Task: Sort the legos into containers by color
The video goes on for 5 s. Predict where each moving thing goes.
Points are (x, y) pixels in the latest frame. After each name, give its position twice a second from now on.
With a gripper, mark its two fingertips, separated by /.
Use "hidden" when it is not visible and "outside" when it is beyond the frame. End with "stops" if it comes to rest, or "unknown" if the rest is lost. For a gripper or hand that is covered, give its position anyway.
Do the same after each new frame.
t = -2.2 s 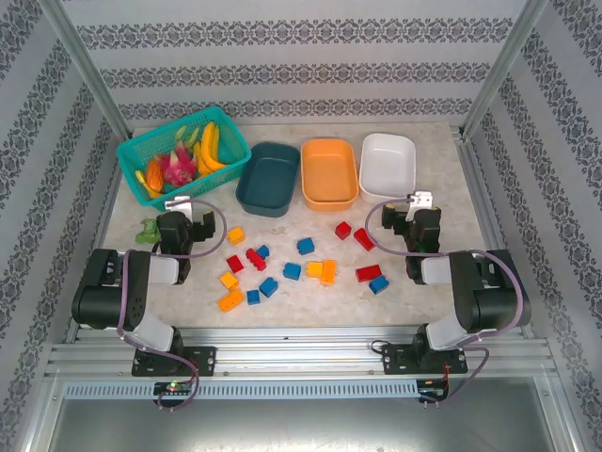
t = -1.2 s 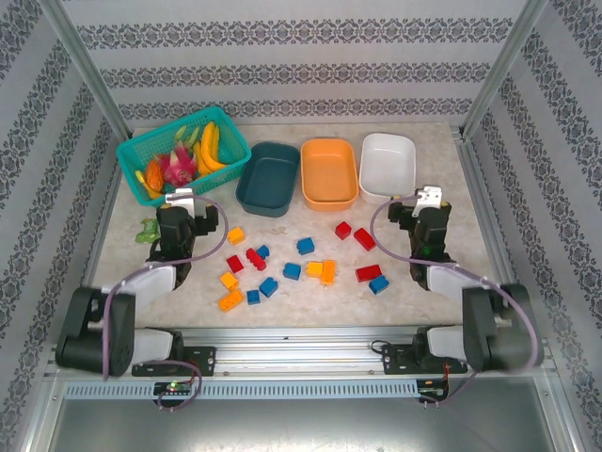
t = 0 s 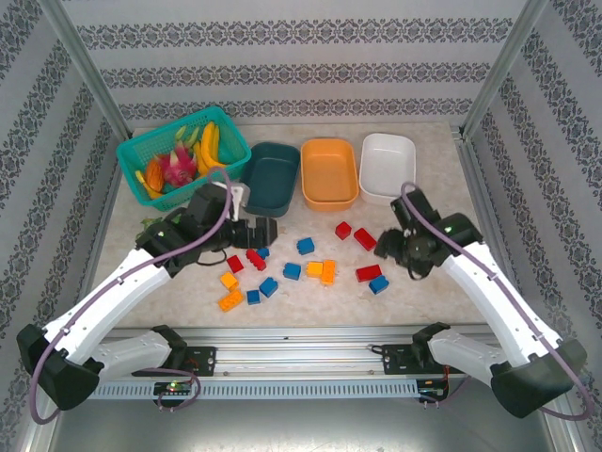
blue lego brick: (378, 284) (378, 284) (380, 286) (383, 289) (386, 257) (387, 179) (382, 176) stops
robot's left gripper: (241, 225)/(273, 228) (253, 251)/(284, 257) (253, 252)/(285, 257) (254, 252)/(285, 257) (261, 244)/(292, 248) (290, 179)/(322, 176) (314, 143)/(344, 137) (315, 144)/(345, 138) (250, 183)/(283, 173) (216, 249)/(245, 233) (224, 243)/(247, 229)
robot's right gripper: (384, 251)/(409, 262) (377, 276)/(393, 291) (373, 278)/(388, 290) (377, 285)/(391, 296) (386, 267)/(396, 273) (384, 176)/(393, 181) (378, 174)/(387, 178) (375, 170)/(389, 177) (345, 154)/(366, 160) (292, 254)/(317, 244) (288, 251)/(313, 240)

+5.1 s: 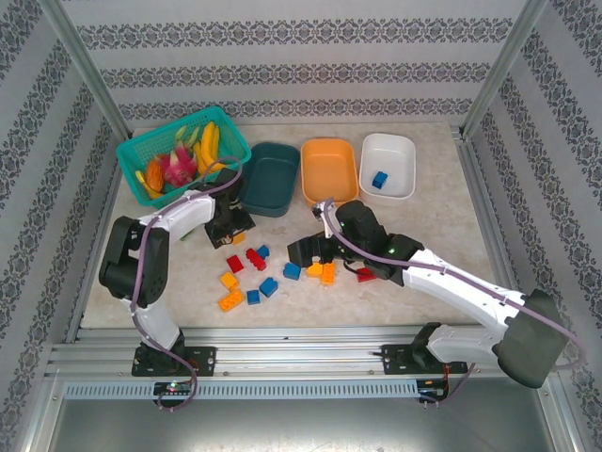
small orange lego brick: (236, 235) hidden hidden hidden hidden (276, 186) stops
robot's left gripper: (225, 242)/(246, 230) (230, 242)/(242, 236) (227, 219)/(240, 213) (251, 185)/(263, 181) (265, 183)/(277, 180) (266, 186)/(285, 181) (268, 166)/(292, 160) (270, 226)/(295, 226) (263, 228)/(289, 229) (264, 228)/(290, 229) (271, 219)/(297, 219)
robot's right gripper: (289, 249)/(314, 239) (292, 246)/(317, 236) (293, 220)/(320, 213) (301, 183)/(329, 187) (310, 180)/(338, 188) (340, 201)/(367, 213) (352, 221)/(379, 229) (357, 243)/(385, 245) (361, 246)/(384, 242) (361, 242)/(374, 239) (368, 240)/(378, 238)

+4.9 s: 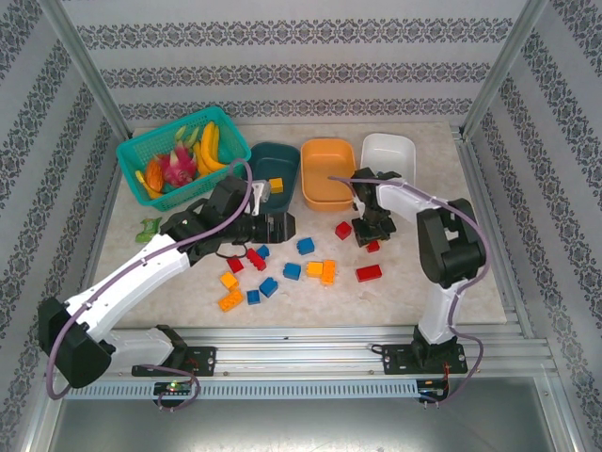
long red lego brick: (372, 242) (346, 195) (332, 181) (331, 181) hidden (332, 182) (332, 182) (332, 182) (332, 182) hidden hidden
small orange lego brick: (229, 281) (229, 281) (229, 281) (229, 281) (229, 281) (229, 281) (228, 281) (227, 281) (226, 281) hidden (263, 193)
robot's left gripper: (268, 226)/(294, 227) (279, 177)/(306, 172) (275, 156)/(300, 147) (272, 162)/(298, 153) (233, 216)/(259, 205) (217, 290)/(238, 277) (224, 288)/(241, 278) (224, 288)/(236, 281) (217, 271)/(228, 267) (248, 202)/(259, 199) (254, 194)/(265, 193)
robot's right gripper: (366, 244)/(376, 242) (342, 197)/(352, 196) (326, 178)/(335, 179) (323, 178)/(340, 181) (305, 173)/(325, 173) (288, 264)/(306, 256) (286, 264)/(304, 256) (286, 263)/(304, 255) (283, 254)/(302, 247) (295, 190)/(316, 191) (307, 176)/(328, 182)

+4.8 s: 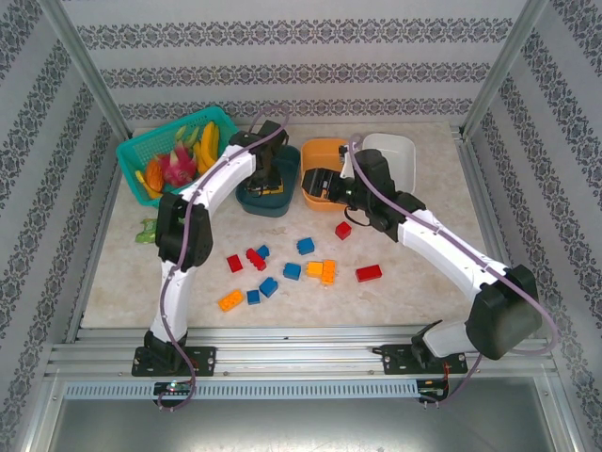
small orange lego brick: (265, 189) (259, 200) (256, 200) hidden (256, 200) hidden hidden (256, 200) (256, 200) hidden hidden
blue lego brick: (306, 246) (306, 246) (306, 246) (306, 246) (312, 241) (345, 215) (377, 190) (380, 187) (374, 189) stops
robot's left gripper: (257, 190)/(268, 189) (251, 198)/(267, 197) (244, 183)/(270, 180) (230, 227)/(258, 219) (225, 243)/(251, 234) (230, 239)/(256, 230) (280, 197)/(305, 190) (300, 186)/(325, 180) (280, 195)/(307, 188) (239, 208)/(267, 198) (220, 250)/(244, 237)
robot's right gripper: (305, 178)/(325, 183) (310, 182)/(330, 188) (310, 209)/(333, 210) (294, 246)/(318, 241) (294, 251)/(313, 245) (305, 235)/(318, 232) (375, 183)/(388, 186) (373, 186)/(385, 189) (367, 181)/(386, 187) (344, 154)/(366, 155) (303, 241)/(323, 231)

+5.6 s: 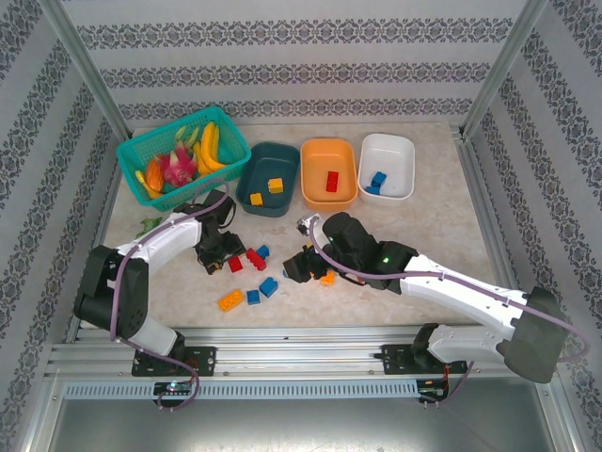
small red lego brick: (234, 264) (234, 264) (241, 250) (282, 192) (314, 188) (323, 198) (325, 203) stops
robot's left gripper: (221, 268)/(240, 257) (225, 268)/(241, 260) (228, 263)/(238, 259) (280, 187)/(289, 184) (315, 182)/(324, 181) (314, 186)/(332, 183) (291, 164)/(314, 156) (224, 244)/(247, 233) (205, 263)/(227, 251) (200, 269)/(221, 257) (207, 266)/(228, 254)
robot's right gripper: (286, 263)/(304, 249) (285, 264)/(304, 250) (287, 260)/(306, 248) (328, 193)/(352, 193) (358, 177)/(381, 186) (360, 186)/(384, 195) (324, 224)/(349, 218) (310, 252)/(333, 241) (289, 275)/(304, 256) (289, 281)/(300, 264) (291, 269)/(297, 261)

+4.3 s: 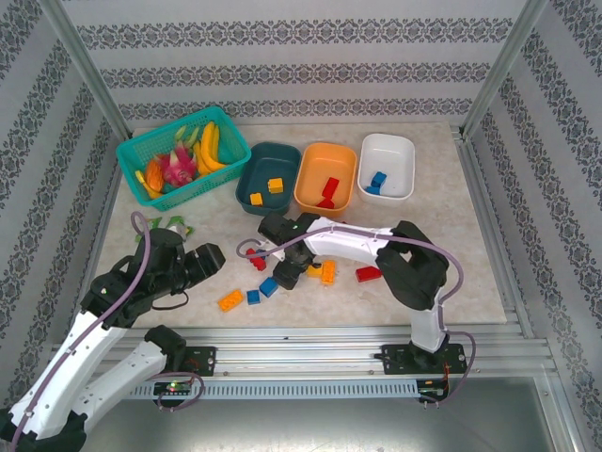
robot's left gripper: (200, 268)/(221, 256) (201, 269)/(223, 257) (235, 235)/(257, 224) (295, 196)/(317, 189) (314, 177)/(336, 170) (271, 209)/(295, 202) (219, 281)/(245, 271) (218, 309)/(247, 286) (238, 308)/(251, 276) (232, 305)/(242, 279) (229, 303)/(237, 281)
robot's right gripper: (288, 280)/(301, 261) (290, 275)/(295, 266) (325, 207)/(334, 202) (386, 178)/(396, 178) (384, 190)/(396, 191) (373, 169)/(393, 169) (305, 240)/(323, 230) (304, 247)/(323, 238) (303, 250)/(321, 240) (298, 253)/(314, 243) (298, 255)/(313, 246)

